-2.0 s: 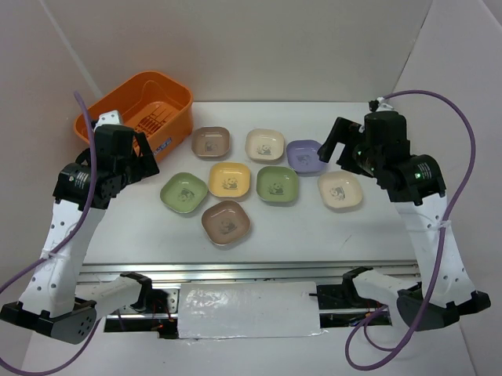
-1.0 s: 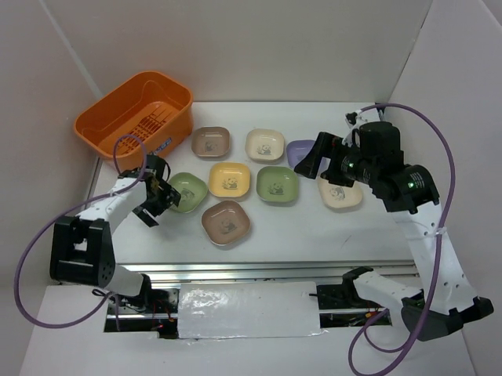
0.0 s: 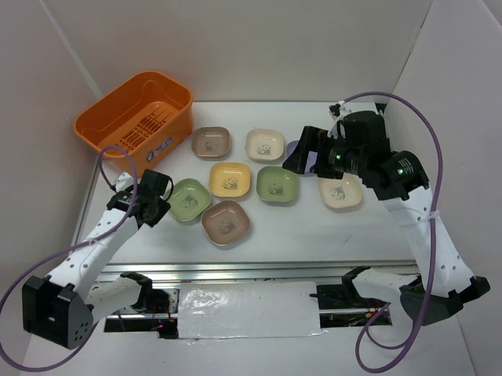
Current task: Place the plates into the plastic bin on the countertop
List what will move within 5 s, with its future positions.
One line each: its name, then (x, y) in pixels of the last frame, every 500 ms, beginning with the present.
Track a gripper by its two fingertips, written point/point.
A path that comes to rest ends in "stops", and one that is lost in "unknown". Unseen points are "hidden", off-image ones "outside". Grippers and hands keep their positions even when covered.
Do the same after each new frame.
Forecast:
green square plate: (189, 199) (187, 194) (184, 188) (141, 87) (146, 106) (149, 111) (152, 114) (152, 114) (152, 114) (152, 114) hidden
brown square plate: (226, 222) (226, 222) (226, 222) (226, 222) (226, 222) (226, 222) (226, 222) (226, 222) (225, 223) (214, 211) (163, 119)
robot's left gripper: (155, 216)/(162, 209) (161, 222)/(174, 209) (164, 207)/(164, 207) (126, 107)/(126, 107) (134, 121)/(134, 121) (126, 130)/(137, 117) (136, 102)/(156, 84) (188, 215)/(211, 204) (198, 232)/(216, 224) (193, 225)/(193, 225) (139, 126)/(139, 126)
robot's right gripper: (284, 164)/(310, 168) (281, 166)/(307, 169) (284, 166)/(311, 169) (284, 167)/(310, 171) (281, 179)/(303, 184) (276, 179)/(300, 185) (269, 179)/(292, 185) (264, 181)/(288, 187) (269, 186)/(292, 192) (270, 186)/(293, 191) (269, 178)/(292, 183)

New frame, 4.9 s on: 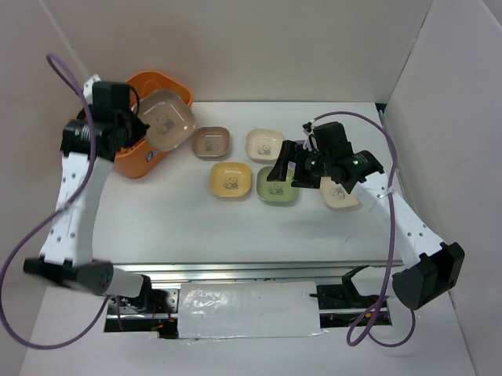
brown square plate: (166, 120) (143, 108) (149, 109) (153, 111) (154, 112) (154, 112) (154, 112) (154, 112) (154, 112) hidden hidden
yellow square plate: (230, 179) (230, 179) (230, 179) (230, 179) (230, 179) (229, 179) (231, 168) (177, 118) (145, 94) (154, 110) (153, 111)
robot's left gripper: (141, 131)/(141, 131) (130, 121)/(130, 121) (132, 112)/(132, 112) (128, 90)/(144, 70) (201, 135)/(225, 130) (202, 184)/(223, 181) (211, 181)/(211, 181) (136, 108)/(136, 108) (136, 108)/(136, 108) (134, 111)/(144, 91) (184, 87)/(206, 73)
robot's right gripper: (269, 178)/(292, 183) (264, 185)/(286, 190) (263, 185)/(286, 190) (262, 176)/(285, 182) (275, 170)/(298, 178) (281, 178)/(303, 186) (283, 178)/(306, 186) (280, 176)/(302, 184) (274, 180)/(296, 187) (274, 180)/(296, 187) (282, 170)/(305, 180)

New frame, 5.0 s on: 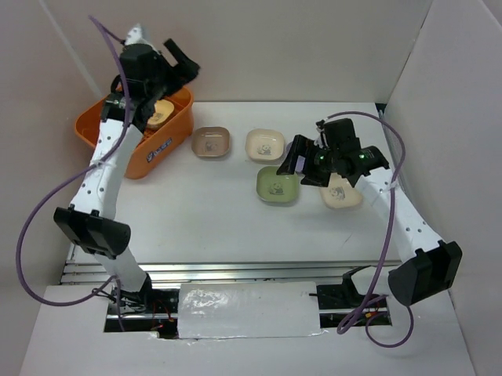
green square plate: (278, 184) (278, 184) (275, 185) (248, 163) (175, 101) (156, 103) (154, 104) (153, 107) stops
robot's left gripper: (175, 83)/(197, 68) (245, 178)/(267, 177) (243, 189)/(259, 189) (247, 190)/(247, 190) (154, 100)/(154, 100) (151, 118)/(151, 118) (145, 110)/(147, 105) (133, 99)/(147, 79) (205, 140)/(227, 130) (229, 173)/(254, 170) (216, 182)/(240, 180)
robot's right gripper: (279, 172)/(302, 181) (322, 158)/(344, 177) (321, 159)/(342, 178) (317, 162)/(338, 180) (308, 160)/(327, 178) (301, 163)/(320, 180) (297, 161)/(317, 177) (297, 156)/(316, 172) (325, 157)/(346, 175) (342, 212)/(356, 233) (348, 195)/(359, 219)

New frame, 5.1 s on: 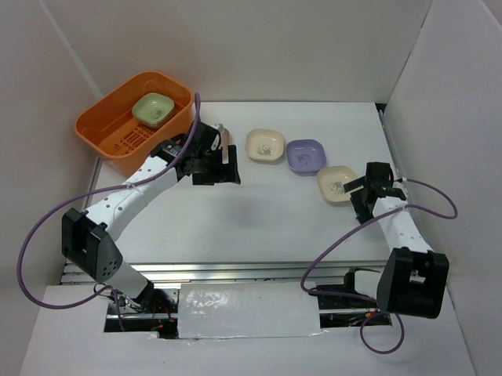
cream square plate: (339, 184) (339, 185) (313, 190) (277, 191) (251, 186) (258, 184) (244, 169) (144, 92) (142, 100) (147, 103) (152, 106)
robot's left gripper: (214, 183)/(239, 181) (209, 179)/(233, 177) (212, 168)/(236, 168) (234, 169)/(257, 173) (232, 180)/(248, 183) (223, 168)/(248, 173) (237, 168)/(237, 168) (123, 102)/(123, 102) (133, 113)/(133, 113) (142, 109)/(151, 89) (122, 107)/(141, 88)
robot's right gripper: (348, 193)/(358, 217) (346, 201)/(351, 214) (347, 204)/(347, 204) (296, 197)/(296, 197) (273, 190)/(273, 190) (281, 189)/(281, 189) (270, 179)/(287, 187) (294, 177)/(316, 193) (294, 174)/(316, 188) (298, 165)/(318, 181) (306, 165)/(320, 185)

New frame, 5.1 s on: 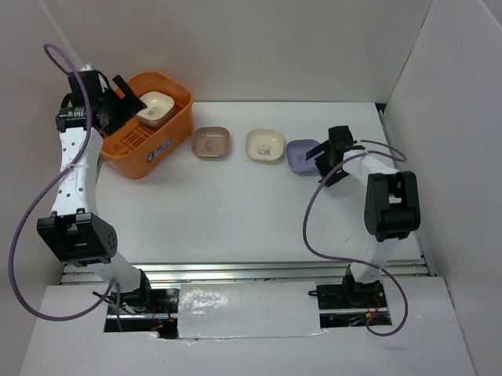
purple square plate: (306, 156) (308, 157) (279, 159) (264, 161) (200, 117) (133, 79) (154, 92) (153, 104) (153, 104) hidden (153, 104)
cream square plate: (265, 145) (256, 144) (253, 144) (253, 144) hidden (253, 144) (253, 144) (253, 144) (253, 144) (262, 153) (269, 156)
robot's left gripper: (124, 122)/(144, 105) (138, 142)/(162, 129) (221, 137)/(245, 139) (245, 161)/(245, 161) (146, 112)/(146, 112) (134, 110)/(134, 110) (146, 113)/(151, 97) (122, 91)/(135, 69) (124, 120)/(144, 102) (148, 135)/(174, 125) (231, 142)/(255, 143)
robot's right gripper: (308, 161)/(320, 181) (322, 172)/(322, 172) (303, 163)/(303, 163) (286, 162)/(288, 163) (296, 161)/(318, 175) (294, 165)/(315, 179) (290, 163)/(311, 177) (276, 152)/(293, 167) (264, 139)/(277, 150) (275, 154)/(275, 154) (297, 152)/(297, 152)

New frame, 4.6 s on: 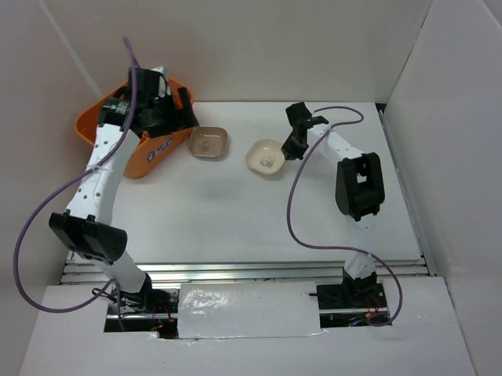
cream square plate: (266, 157) (271, 155) (222, 120) (178, 99) (152, 87) hidden (152, 103) stops
brown square plate: (209, 142) (209, 142) (209, 142) (209, 142) (209, 142) (209, 142) (209, 142) (209, 142) (212, 142) (232, 134) (228, 114)
robot's left gripper: (172, 132)/(197, 124) (235, 149)/(258, 151) (230, 140)/(230, 140) (134, 95)/(134, 95) (143, 102)/(143, 102) (132, 99)/(143, 78) (193, 135)/(208, 114) (201, 151)/(210, 131) (199, 163)/(206, 147) (206, 154)/(206, 154) (198, 88)/(198, 88)
robot's right gripper: (287, 158)/(287, 158) (296, 153)/(296, 153) (287, 155)/(311, 167) (295, 171)/(316, 185) (291, 171)/(311, 184) (283, 164)/(303, 177) (277, 159)/(296, 173) (291, 164)/(307, 178) (287, 166)/(303, 180) stops

